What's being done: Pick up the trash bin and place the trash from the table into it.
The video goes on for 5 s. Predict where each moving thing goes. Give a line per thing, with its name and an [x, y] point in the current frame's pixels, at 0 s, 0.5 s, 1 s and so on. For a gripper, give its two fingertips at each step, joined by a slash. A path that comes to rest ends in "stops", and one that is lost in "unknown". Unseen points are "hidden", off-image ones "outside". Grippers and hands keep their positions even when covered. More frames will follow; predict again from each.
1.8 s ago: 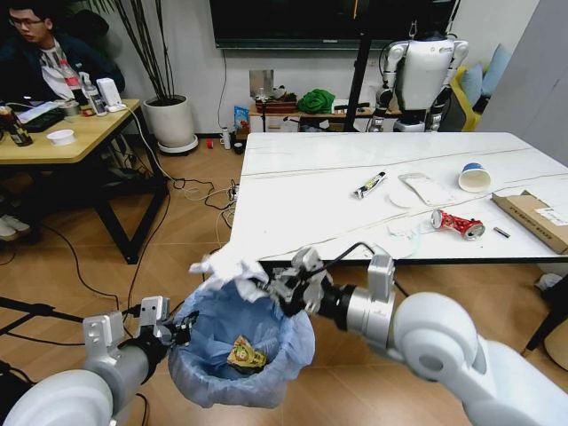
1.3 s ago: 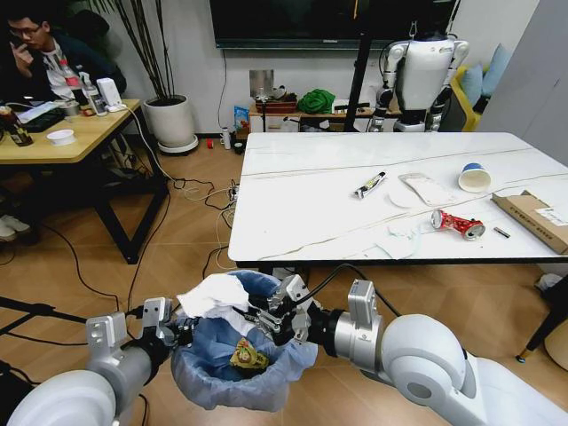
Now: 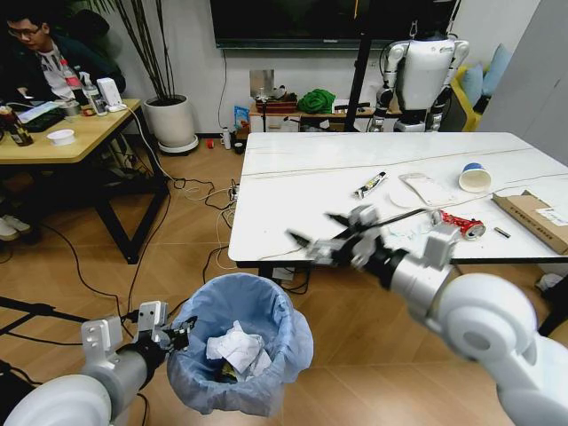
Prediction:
pale blue face mask: [398, 241] [398, 241] [398, 241] [398, 241] [398, 241] [390, 241] [375, 241] [353, 242] [330, 242] [311, 243] [314, 243]
crushed red can: [458, 225] [458, 225] [458, 225] [458, 225] [458, 225] [451, 225] [438, 225] [417, 225] [396, 225] [376, 225] [379, 225]
white plastic cup lid: [403, 197] [403, 197] [403, 197] [403, 197] [403, 197] [397, 197] [384, 197] [366, 198] [346, 198] [329, 198] [333, 198]
black and white squeeze tube: [371, 185] [371, 185] [371, 185] [371, 185] [371, 185] [365, 185] [353, 185] [335, 185] [317, 185] [301, 185] [304, 185]
robot's right gripper: [323, 214]/[291, 230] [398, 200]/[362, 206] [438, 209]/[398, 208] [437, 216]/[397, 214] [433, 218]/[394, 216] [430, 218]/[391, 216] [429, 219]/[390, 217] [427, 219]/[389, 217] [425, 220]/[387, 218] [418, 223]/[380, 222] [404, 226]/[368, 225]

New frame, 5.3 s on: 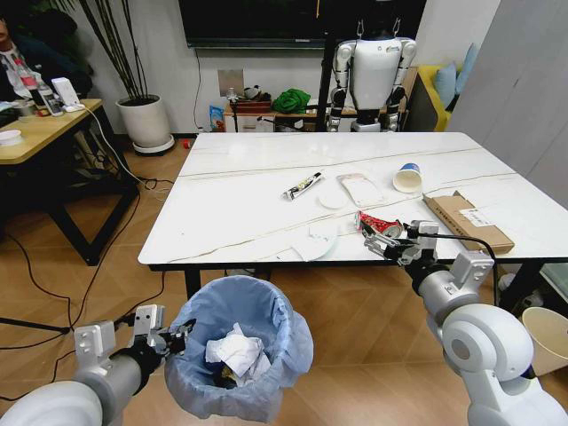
pale blue face mask: [314, 243] [314, 243] [314, 243] [315, 243] [316, 243] [318, 241] [307, 237] [274, 275] [251, 302] [256, 316] [263, 323]
yellow snack wrapper: [237, 369] [234, 371] [229, 371] [229, 368] [230, 365] [230, 364] [228, 362] [232, 363] [237, 365] [240, 367] [240, 369]
robot's right gripper: [400, 223]/[364, 222] [377, 220]/[343, 221] [346, 233]/[314, 235] [341, 237]/[315, 239] [331, 238]/[323, 239] [326, 234]/[326, 234] [311, 225]/[311, 225] [279, 250]/[278, 250] [257, 299]/[254, 302] [268, 290]/[245, 311] [319, 228]/[285, 247]

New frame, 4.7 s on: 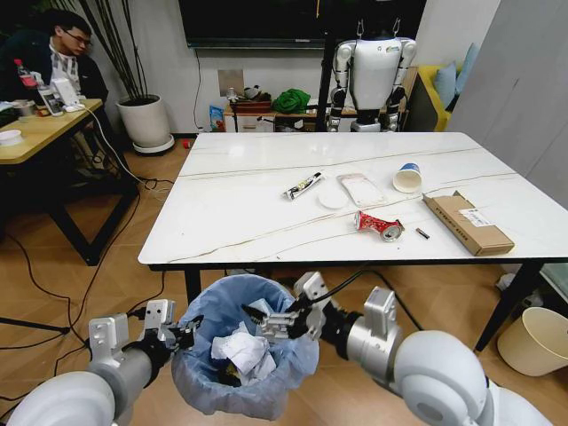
trash bin with blue liner: [244, 346] [242, 348] [244, 346] [243, 345] [243, 345] [241, 349] [240, 349] [244, 348] [249, 348] [258, 346] [261, 349]
crumpled white tissue: [243, 352] [241, 355] [243, 355] [242, 355] [242, 355] [240, 359] [240, 359] [244, 357] [248, 357] [258, 357] [260, 360]
pale blue face mask: [264, 321] [262, 324] [257, 326] [257, 325] [257, 325] [255, 328] [254, 328] [258, 328] [264, 328] [272, 327] [273, 331]
crushed red can: [379, 225] [379, 225] [379, 225] [379, 225] [377, 225] [375, 222] [345, 205] [303, 263] [270, 307] [258, 353] [252, 366]
robot's left gripper: [199, 318]/[200, 318] [196, 322]/[197, 322] [197, 321]/[198, 320] [197, 319]/[198, 319] [197, 320]/[198, 320] [196, 322]/[197, 322] [195, 323]/[196, 323] [197, 320]/[198, 320] [203, 322]/[204, 322] [214, 318]/[215, 317] [216, 319]/[217, 319]
robot's right gripper: [277, 278]/[247, 304] [350, 210]/[317, 221] [392, 214]/[361, 217] [400, 224]/[370, 226] [391, 225]/[376, 226] [388, 222]/[374, 222] [362, 207]/[346, 209] [315, 265]/[299, 272] [289, 297]/[275, 310] [287, 303]/[266, 324] [316, 249]/[283, 271]

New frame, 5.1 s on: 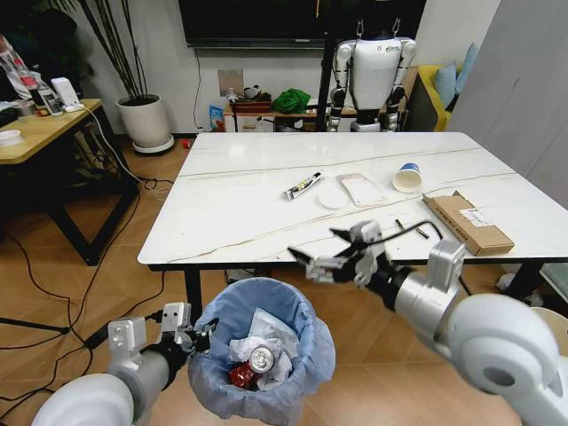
white plastic cup lid: [333, 198] [333, 198] [333, 198] [332, 198] [331, 198] [326, 193] [320, 188] [314, 182] [287, 228] [265, 282] [249, 333]
robot's right gripper: [325, 235]/[291, 253] [346, 178]/[314, 180] [339, 193]/[311, 191] [329, 192]/[303, 193] [328, 198]/[307, 199] [326, 200]/[314, 201] [321, 201]/[321, 202] [311, 186]/[311, 186] [269, 209]/[269, 209] [253, 285]/[253, 285] [249, 309]/[238, 322]

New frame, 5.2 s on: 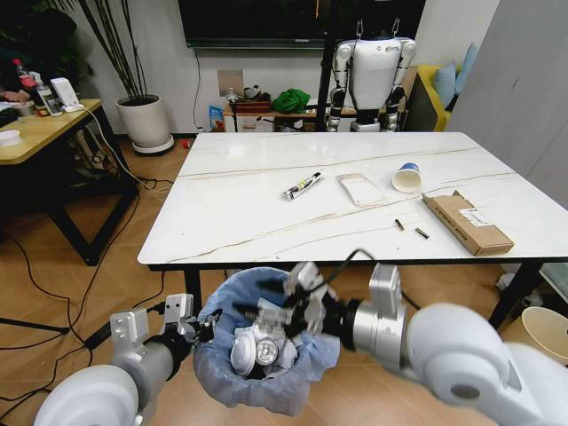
black and white squeeze tube: [304, 185] [304, 185] [304, 185] [304, 185] [304, 185] [303, 181] [302, 171] [298, 153] [286, 167] [267, 210] [259, 263]
robot's right gripper: [257, 283]/[238, 302] [313, 192]/[281, 196] [316, 176]/[285, 172] [312, 179]/[283, 176] [314, 186]/[290, 182] [307, 188]/[297, 187] [301, 176]/[301, 176] [302, 159]/[302, 159] [290, 179]/[290, 179] [277, 232]/[277, 232] [265, 277]/[265, 277]

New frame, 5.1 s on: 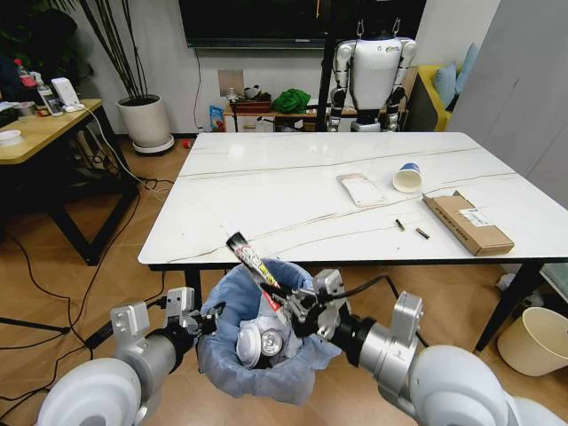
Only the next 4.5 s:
trash bin with blue liner: [267, 331] [267, 334] [267, 336] [266, 341] [266, 343] [266, 343] [266, 343] [265, 344] [263, 344] [258, 344]
crumpled white tissue: [270, 340] [269, 343] [268, 344] [267, 350] [266, 353] [267, 353] [267, 353] [266, 353] [264, 353] [259, 353]
pale blue face mask: [281, 313] [281, 316] [280, 318] [279, 323] [279, 326] [279, 326] [280, 326] [278, 325] [277, 326] [272, 326]
crushed red can: [261, 350] [260, 352] [259, 354] [257, 359] [257, 362] [257, 362] [257, 362] [256, 361] [254, 362] [249, 363]
white plastic cup lid: [248, 344] [249, 349] [248, 350] [246, 355] [245, 358] [246, 358] [246, 358] [245, 357] [243, 358] [237, 358]
black and white squeeze tube: [258, 272] [254, 326] [256, 328] [255, 334] [255, 336] [256, 336] [257, 335] [255, 335] [253, 336] [248, 336]
robot's left gripper: [222, 305]/[223, 305] [221, 306]/[222, 306] [217, 309]/[218, 309] [218, 312]/[219, 312] [216, 316]/[217, 316] [220, 316]/[221, 315] [217, 314]/[219, 314] [218, 314]/[219, 313] [214, 315]/[215, 315] [210, 315]/[211, 314]
robot's right gripper: [266, 284]/[265, 284] [268, 280]/[250, 294] [332, 211]/[297, 222] [408, 209]/[371, 213] [429, 212]/[389, 213] [431, 211]/[392, 212] [425, 212]/[386, 213] [424, 210]/[386, 212] [406, 190]/[370, 190] [363, 177]/[331, 178]

